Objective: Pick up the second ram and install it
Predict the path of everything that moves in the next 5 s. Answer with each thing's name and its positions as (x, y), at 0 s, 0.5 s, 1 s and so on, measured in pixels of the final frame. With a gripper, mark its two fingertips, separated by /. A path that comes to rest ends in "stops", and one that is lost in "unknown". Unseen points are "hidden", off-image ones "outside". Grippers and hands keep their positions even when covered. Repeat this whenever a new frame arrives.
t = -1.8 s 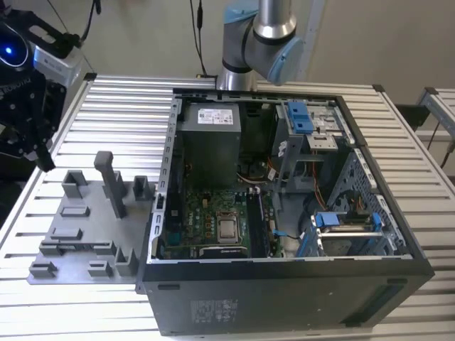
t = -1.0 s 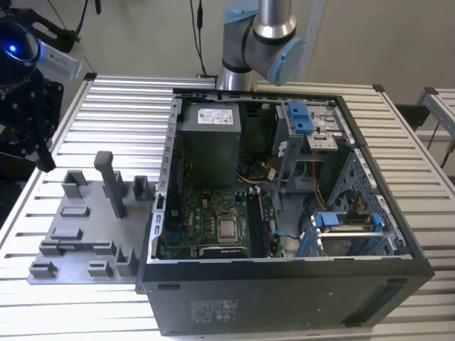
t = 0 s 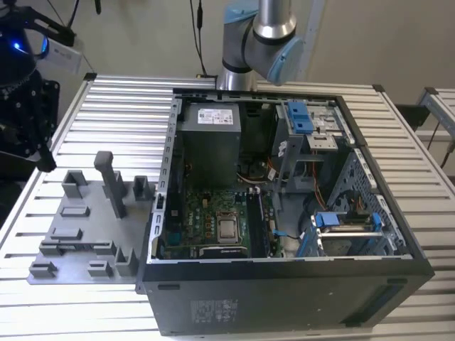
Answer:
black robot gripper: (48, 170)/(51, 168) (48, 170)/(51, 168) (48, 170)/(51, 168) (48, 170)/(51, 168) (50, 167)/(53, 164) (50, 164)/(53, 161) (48, 162)/(51, 159) (47, 163)/(51, 158) (45, 166)/(52, 156) (44, 170)/(54, 151) (43, 172)/(55, 149)

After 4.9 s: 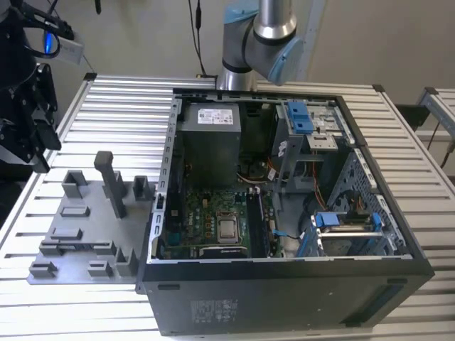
black robot gripper: (43, 172)/(55, 148) (43, 173)/(55, 150) (44, 176)/(57, 153) (46, 180)/(58, 156) (49, 184)/(60, 161) (51, 188)/(62, 165) (53, 192)/(64, 168) (54, 195)/(65, 171) (55, 198)/(66, 174) (57, 200)/(67, 176) (58, 202)/(68, 179)

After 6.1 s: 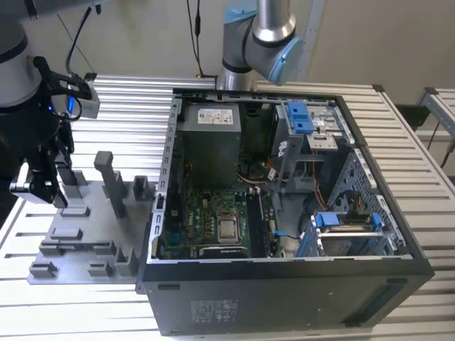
black robot gripper: (61, 207)/(71, 184) (62, 209)/(72, 186) (64, 211)/(73, 188) (65, 214)/(74, 190) (66, 216)/(74, 192) (67, 219)/(76, 196) (68, 223)/(77, 200) (68, 227)/(77, 203) stops

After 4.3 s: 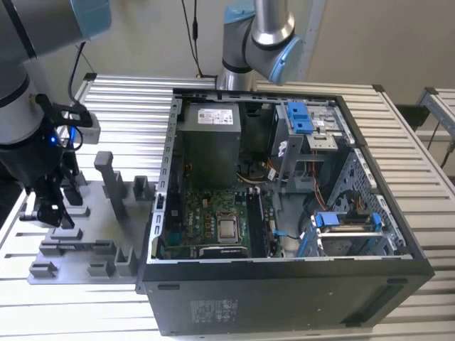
black robot gripper: (68, 228)/(77, 205) (69, 228)/(77, 205) (69, 229)/(77, 206) (70, 230)/(78, 207) (70, 231)/(78, 208) (70, 233)/(79, 209) (71, 234)/(79, 211) (72, 236)/(80, 213) (73, 238)/(81, 214) stops

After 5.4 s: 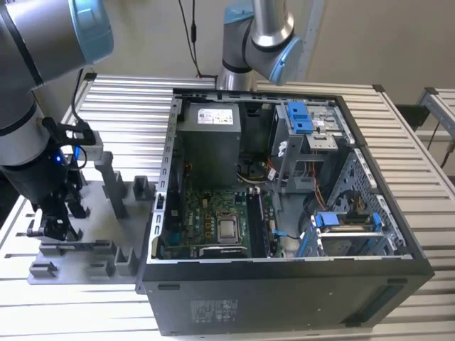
black robot gripper: (74, 242)/(82, 218) (74, 243)/(82, 219) (75, 244)/(82, 220) (75, 245)/(82, 221) (76, 245)/(83, 222) (76, 246)/(83, 223) (74, 246)/(82, 223) (73, 248)/(82, 225) (73, 251)/(81, 228) (73, 255)/(81, 232) (73, 257)/(81, 234)

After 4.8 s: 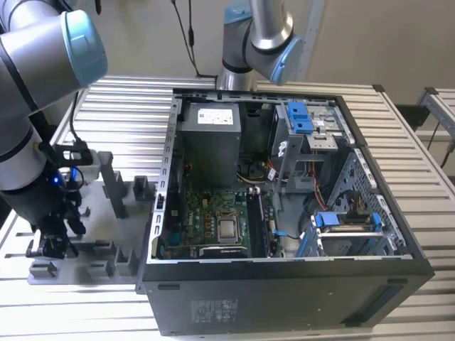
black robot gripper: (73, 257)/(80, 234) (73, 258)/(81, 234) (74, 257)/(81, 235) (74, 255)/(80, 237) (75, 253)/(80, 239) (76, 251)/(80, 241) (77, 250)/(79, 242) (77, 249)/(79, 244) stops

